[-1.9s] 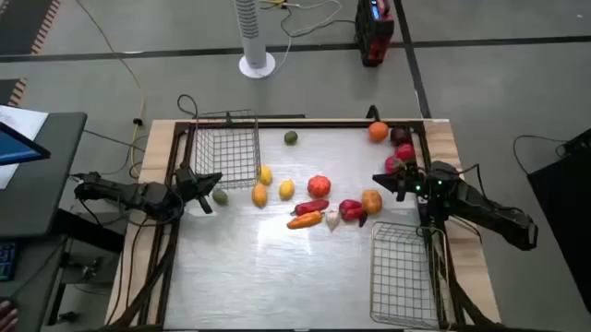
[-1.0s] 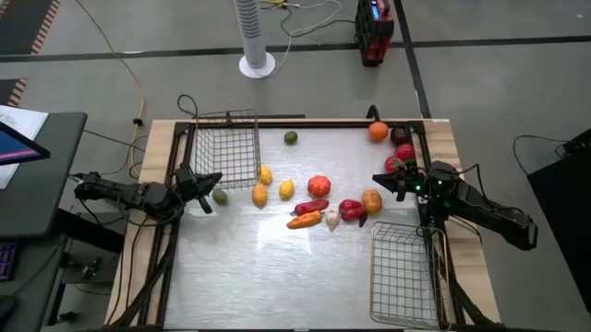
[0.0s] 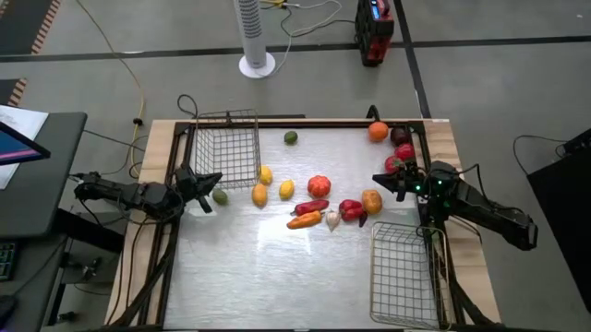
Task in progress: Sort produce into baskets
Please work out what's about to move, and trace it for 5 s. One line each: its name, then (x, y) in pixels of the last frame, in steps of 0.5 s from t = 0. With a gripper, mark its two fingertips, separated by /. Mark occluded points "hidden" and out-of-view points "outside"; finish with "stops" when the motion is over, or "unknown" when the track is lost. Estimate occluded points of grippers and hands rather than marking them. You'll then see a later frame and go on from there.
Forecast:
yellow lemon: (264, 174) (279, 172) (284, 174) stops
robot's left gripper: (223, 175)/(223, 175) (221, 172)/(221, 172) (223, 183)/(223, 183) (219, 179)/(219, 179) (248, 183)/(248, 183) (254, 179)/(254, 179) (279, 186)/(279, 186) (295, 206)/(298, 212) (304, 215)/(308, 221) (298, 207)/(303, 214) (301, 213)/(306, 219)
robot's right gripper: (372, 178)/(372, 177) (372, 178)/(372, 177) (372, 176)/(372, 174) (387, 148)/(385, 147) (366, 145)/(365, 145) (352, 146)/(350, 145) (333, 165)/(332, 164) (335, 173)/(335, 170) (347, 177)/(347, 173) (354, 181)/(353, 176) (359, 174)/(359, 170)

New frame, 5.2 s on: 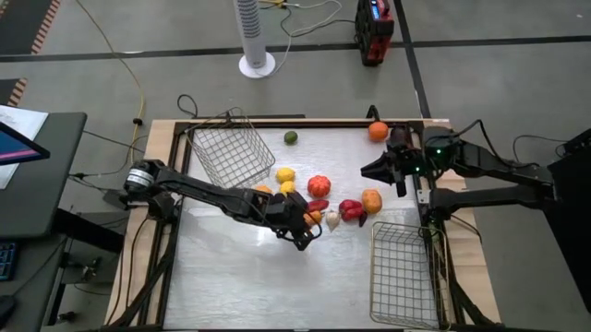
orange pepper: (305, 220) (305, 220) (305, 220) (305, 220) (306, 220) (307, 209) (285, 194) (247, 181) (225, 175) (227, 178) (229, 181)
robot's left gripper: (306, 221)/(311, 228) (315, 231)/(320, 239) (307, 215)/(314, 228) (302, 212)/(308, 225) (299, 223)/(303, 230) (304, 221)/(307, 226) (283, 184)/(287, 188) (236, 172)/(241, 175) (219, 173)/(232, 177) (263, 199)/(271, 210) (272, 198)/(275, 211)
robot's right gripper: (361, 175)/(361, 171) (363, 181)/(362, 176) (365, 181)/(364, 176) (364, 181)/(364, 176) (364, 181)/(364, 175) (364, 180)/(364, 175) (362, 179)/(361, 174) (355, 179)/(354, 174) (345, 176)/(345, 172) (346, 177)/(346, 172) (349, 188)/(348, 183)

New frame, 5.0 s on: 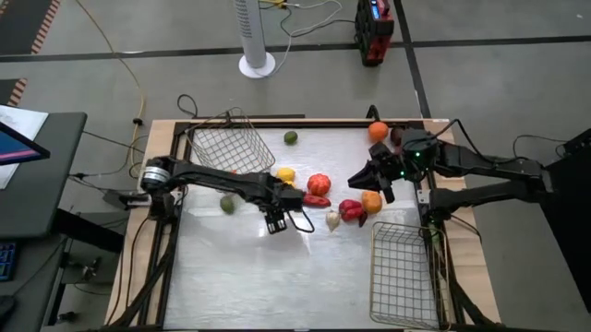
robot's left gripper: (271, 200)/(275, 212) (273, 189)/(274, 202) (262, 190)/(261, 203) (259, 193)/(260, 209) (258, 196)/(253, 213) (258, 202)/(252, 219) (264, 216)/(273, 232) (256, 196)/(263, 212) (253, 193)/(255, 209) (256, 198)/(258, 210) (269, 171)/(275, 182)

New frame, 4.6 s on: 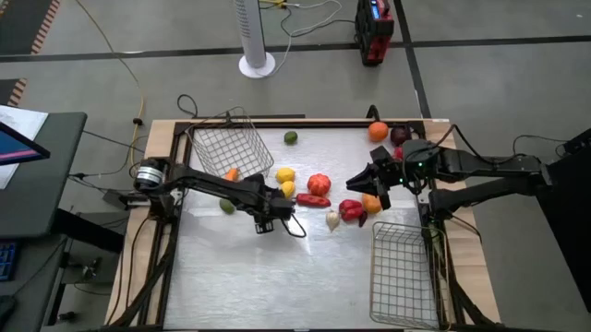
yellow-orange mango: hidden (277, 171) (292, 183) (318, 204) (323, 188) (324, 188) (324, 190) (323, 191) (323, 189) (326, 188) (367, 216)
robot's left gripper: (262, 197)/(265, 209) (261, 161)/(269, 172) (307, 180)/(310, 191) (320, 199)/(321, 209) (326, 187)/(327, 192) (326, 185)/(327, 189) (327, 184)/(327, 189) (327, 186)/(325, 193) (328, 184)/(326, 192) (328, 177)/(326, 187) (323, 179)/(325, 190)
robot's right gripper: (347, 189)/(346, 184) (346, 188)/(346, 182) (337, 193)/(337, 183) (335, 202)/(333, 179) (330, 197)/(329, 168) (331, 204)/(328, 171) (323, 203)/(320, 171) (325, 209)/(319, 179) (323, 204)/(319, 178) (329, 203)/(324, 176) (368, 229)/(361, 207)

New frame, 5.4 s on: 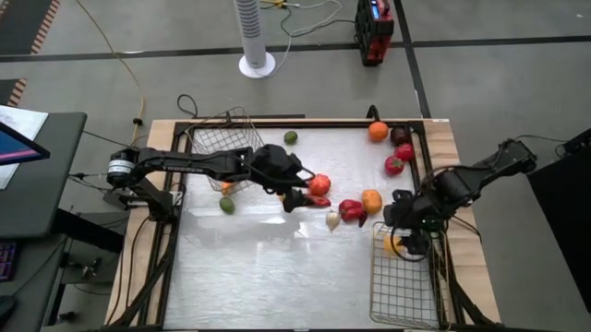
long red pepper: (312, 200) (312, 200) (312, 200) (312, 200) (312, 200) (312, 200) (314, 201) (315, 202) (289, 183) (257, 158) (241, 157)
yellow-orange mango: (394, 244) (406, 247) (411, 247) stops
robot's left gripper: (308, 187)/(314, 202) (285, 197)/(291, 216) (254, 217)/(261, 236) (279, 202)/(287, 217) (301, 188)/(305, 203) (311, 189)/(313, 204) (307, 194)/(308, 208) (306, 201)/(307, 208) (297, 185)/(300, 191) (241, 152)/(246, 158) (219, 159)/(228, 169)
robot's right gripper: (399, 247)/(394, 226) (391, 239)/(389, 218) (367, 219)/(366, 198) (364, 210)/(367, 191) (362, 210)/(365, 191) (363, 208)/(366, 188) (363, 205)/(367, 186) (362, 204)/(366, 185) (362, 203)/(366, 184) (359, 202)/(363, 183) (358, 201)/(361, 183)

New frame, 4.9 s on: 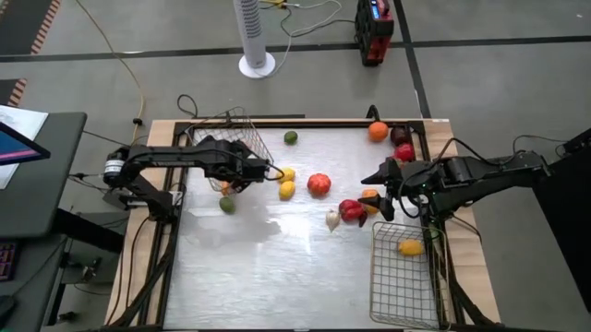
yellow lemon: (284, 174) (284, 174) (284, 174) (284, 174) (284, 174) (284, 174) (284, 174) (285, 175) (288, 176) (303, 176) (342, 209)
robot's left gripper: (221, 159)/(229, 167) (224, 153)/(235, 165) (237, 166)/(245, 178) (247, 156)/(254, 168) (244, 147)/(253, 156) (251, 153)/(258, 162) (257, 142)/(264, 151) (257, 141)/(265, 150) (256, 140)/(263, 149) (243, 124)/(252, 132) (246, 128)/(254, 137)
robot's right gripper: (358, 201)/(361, 183) (346, 193)/(352, 176) (309, 162)/(320, 155) (301, 149)/(312, 139) (288, 170)/(291, 155) (277, 176)/(281, 161) (283, 178)/(287, 164) (280, 183)/(283, 168) (287, 183)/(289, 171) (299, 175)/(302, 163) (350, 218)/(354, 205)

